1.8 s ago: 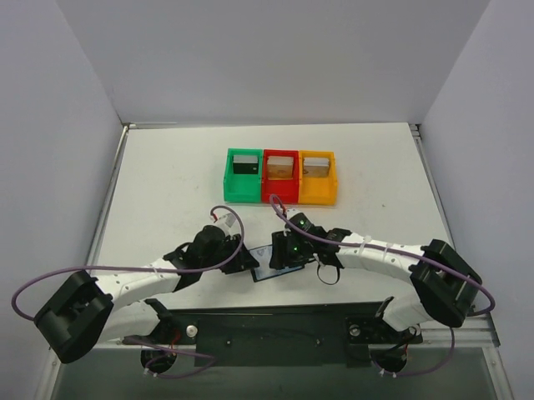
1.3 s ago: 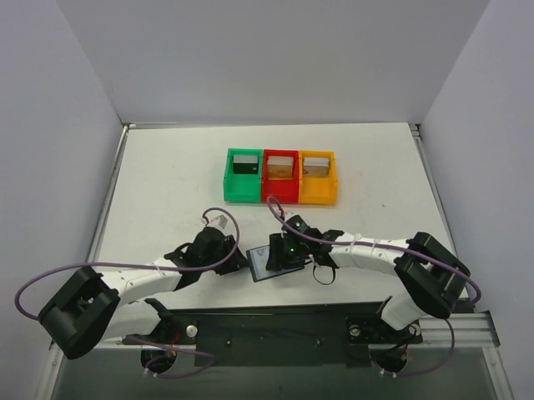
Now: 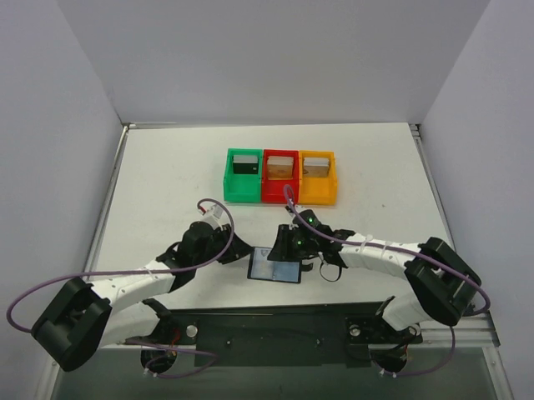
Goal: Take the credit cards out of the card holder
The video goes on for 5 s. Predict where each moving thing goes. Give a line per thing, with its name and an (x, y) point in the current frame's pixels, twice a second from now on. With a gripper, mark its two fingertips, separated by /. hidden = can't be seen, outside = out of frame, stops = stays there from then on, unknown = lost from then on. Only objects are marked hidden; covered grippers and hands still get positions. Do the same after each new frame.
robot's left gripper: (249, 250)/(254, 248) (255, 254)/(259, 253) (256, 261)/(260, 260) (258, 259)/(261, 258) (257, 260)/(260, 259) (259, 262)/(262, 261) (260, 262)/(263, 261) (261, 261)/(264, 260) (262, 260)/(264, 259) stops

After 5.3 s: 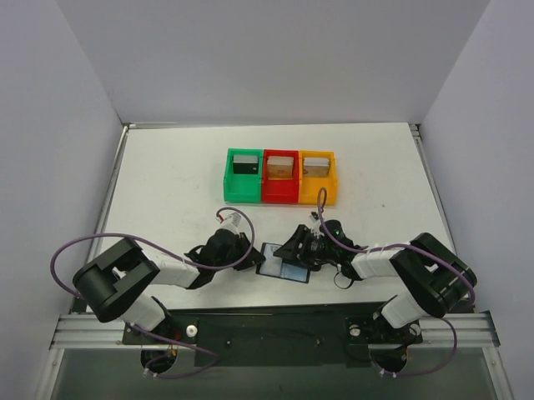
robot's right gripper: (275, 255)/(281, 259) (272, 252)/(278, 257) (273, 253)/(278, 257) (272, 249)/(277, 254) (271, 249)/(277, 254) (272, 248)/(278, 253) (277, 260)/(285, 263) (282, 264)/(291, 266) (291, 269)/(291, 269) stops

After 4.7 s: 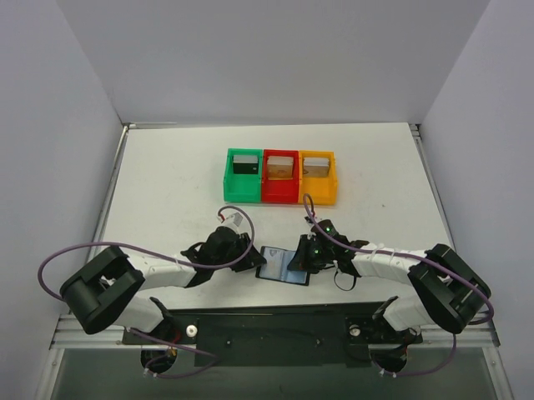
open black card holder with clear sleeves: (284, 266) (284, 266) (285, 266) (288, 266) (292, 267) stops
robot's left gripper: (260, 262)/(266, 260) (261, 263)/(267, 261) (265, 263)/(270, 262) (270, 262)/(274, 261) stops
robot's right gripper: (289, 268)/(289, 268) (290, 267)/(290, 267) (290, 267)/(290, 267) (291, 267)/(294, 268) (297, 267)/(305, 269) (285, 263)/(292, 265) stops

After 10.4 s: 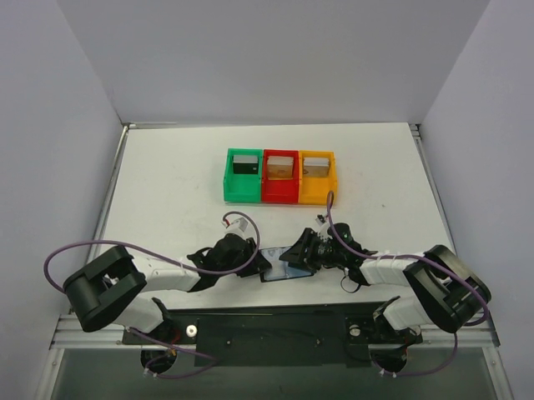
robot's left gripper: (264, 267)/(271, 265) (255, 266)/(266, 263) (252, 267)/(258, 266) (258, 263)/(260, 262) (262, 259)/(264, 259) stops

